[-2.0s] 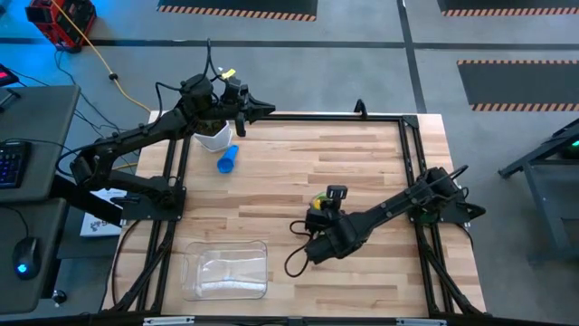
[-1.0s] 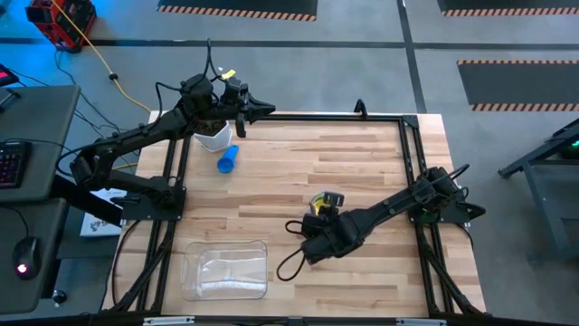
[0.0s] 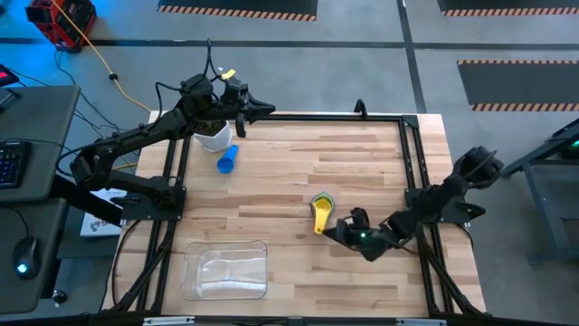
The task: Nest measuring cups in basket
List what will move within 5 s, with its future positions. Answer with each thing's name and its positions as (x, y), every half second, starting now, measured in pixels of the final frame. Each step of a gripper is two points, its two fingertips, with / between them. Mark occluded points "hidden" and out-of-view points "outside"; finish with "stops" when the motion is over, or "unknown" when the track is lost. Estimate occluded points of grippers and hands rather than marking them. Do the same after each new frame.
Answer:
yellow measuring cup: (321, 216) (321, 216) (320, 216) (325, 216) (325, 212) (340, 206) (339, 206) (333, 210) stops
green measuring cup: (322, 213) (322, 213) (321, 214) (328, 214) (331, 211) stops
gray measuring cup: (322, 211) (322, 211) (321, 212) (328, 213) (333, 211) stops
robot's right gripper: (322, 232)/(326, 234) (317, 227)/(321, 229) (317, 225)/(319, 227) (316, 228)/(316, 228) (316, 226)/(316, 226) (330, 220)/(331, 220) (329, 220)/(329, 220) (325, 221)/(325, 221) (325, 221)/(329, 224) (335, 214)/(339, 217) (340, 231)/(345, 234)

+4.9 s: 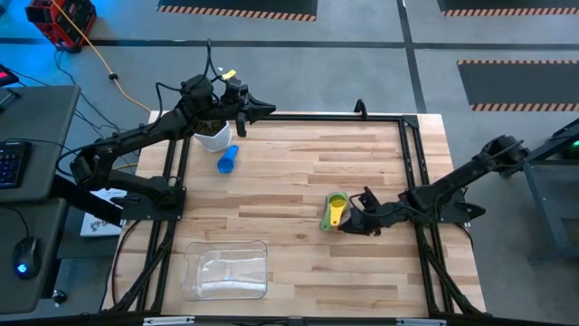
yellow measuring cup: (337, 211) (337, 211) (336, 210) (336, 209) (333, 203) (326, 197) (327, 161) (337, 140) (340, 148) (342, 153) (342, 154)
robot's left gripper: (275, 108)/(275, 108) (275, 108)/(275, 109) (275, 108)/(275, 108) (275, 107)/(275, 108) (273, 106)/(273, 107) (255, 98)/(255, 98) (258, 114)/(258, 114) (275, 123)/(275, 124) (279, 130)/(280, 131) (259, 135)/(259, 136) (228, 163)/(232, 166)
robot's right gripper: (338, 229)/(344, 231) (344, 225)/(344, 225) (334, 217)/(340, 223) (329, 212)/(334, 218) (333, 215)/(333, 215) (330, 217)/(330, 217) (321, 177)/(321, 177) (341, 156)/(341, 156) (341, 162)/(342, 162) (338, 152)/(343, 153) (338, 138)/(344, 138)

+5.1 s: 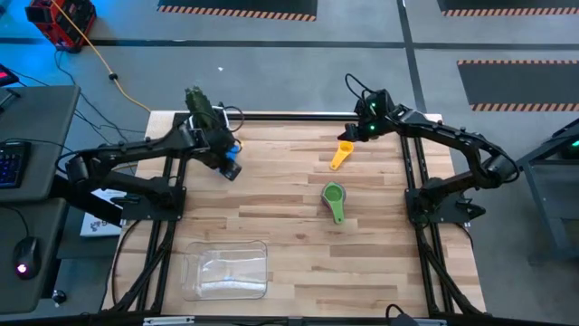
blue measuring cup: (228, 159) (228, 159) hidden hidden (280, 151) (313, 163) (320, 160) (318, 153) (307, 151) (297, 153) (289, 169)
green measuring cup: (335, 202) (335, 202) (335, 202) (335, 202) (335, 202) (335, 202) (335, 202) (335, 202) (319, 205) (305, 207) (303, 207)
gray measuring cup: (334, 201) (334, 201) (334, 201) (334, 201) (334, 201) (334, 201) (334, 201) (334, 201) (319, 204) (304, 207) (301, 207)
robot's left gripper: (227, 164)/(232, 168) (226, 164)/(232, 172) (225, 167)/(231, 175) (230, 180)/(230, 181) (264, 169)/(264, 169) (302, 173)/(302, 173) (304, 166)/(304, 166) (303, 165)/(303, 165) (294, 160)/(294, 160) (280, 163)/(280, 163) (274, 175)/(274, 175)
robot's right gripper: (338, 138)/(344, 138) (339, 138)/(345, 137) (339, 138)/(345, 137) (338, 139)/(344, 140) (343, 130)/(348, 129) (359, 163)/(365, 162) (354, 197)/(354, 196) (345, 196)/(345, 196) (331, 199)/(331, 199) (312, 203)/(312, 203) (337, 180)/(337, 180)

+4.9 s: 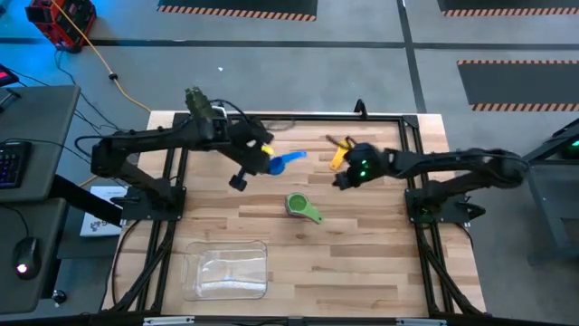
blue measuring cup: (285, 162) (305, 197) (305, 203) (306, 206) (308, 206) (310, 203) (310, 203) (310, 203) (309, 204) stops
robot's left gripper: (269, 172)/(269, 172) (288, 194)/(288, 194) (292, 199)/(292, 199) (288, 202)/(287, 202) (294, 201)/(293, 202) (298, 198)/(292, 200) (288, 178)/(285, 182) (287, 200)/(287, 200) (285, 212)/(285, 212) (289, 210)/(289, 210) (286, 196)/(286, 196)
robot's right gripper: (332, 186)/(332, 186) (351, 165)/(351, 165) (352, 166)/(352, 166) (352, 166)/(352, 166) (353, 165)/(353, 165) (353, 165)/(353, 165) (348, 176)/(348, 176) (328, 193)/(328, 193) (324, 205)/(324, 205) (323, 216)/(323, 216) (322, 221)/(322, 221)

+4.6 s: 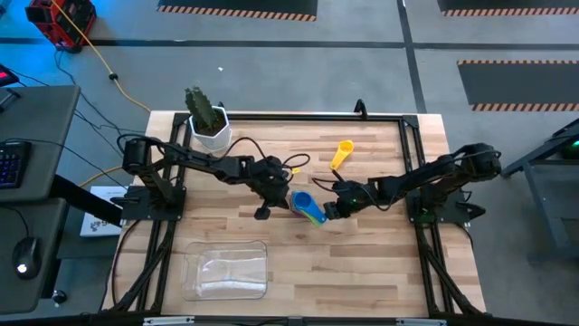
yellow measuring cup: (342, 154) (342, 154) (342, 154) (342, 154) (342, 154) (343, 156) (328, 179) (310, 204) stops
robot's left gripper: (288, 209)/(288, 209) (286, 190)/(286, 190) (278, 159)/(278, 159) (275, 154)/(275, 154) stops
robot's right gripper: (323, 217)/(323, 217) (322, 221)/(322, 221) (338, 186)/(338, 186) (347, 149)/(353, 151) (345, 146)/(355, 149) (346, 150)/(353, 152) (329, 156)/(329, 156) (302, 196)/(302, 196) (303, 194)/(303, 194) (301, 197)/(305, 193) (326, 200)/(332, 192)

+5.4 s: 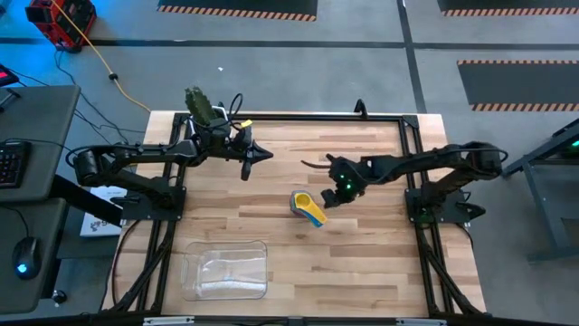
robot's right gripper: (324, 208)/(331, 206) (327, 210)/(328, 210) (323, 212)/(323, 212) (320, 217)/(320, 217) (322, 210)/(322, 210) (332, 210)/(337, 210) (354, 228)/(362, 223) (338, 207)/(344, 205) (322, 214)/(327, 209) (313, 219)/(317, 214) (305, 228)/(310, 221)

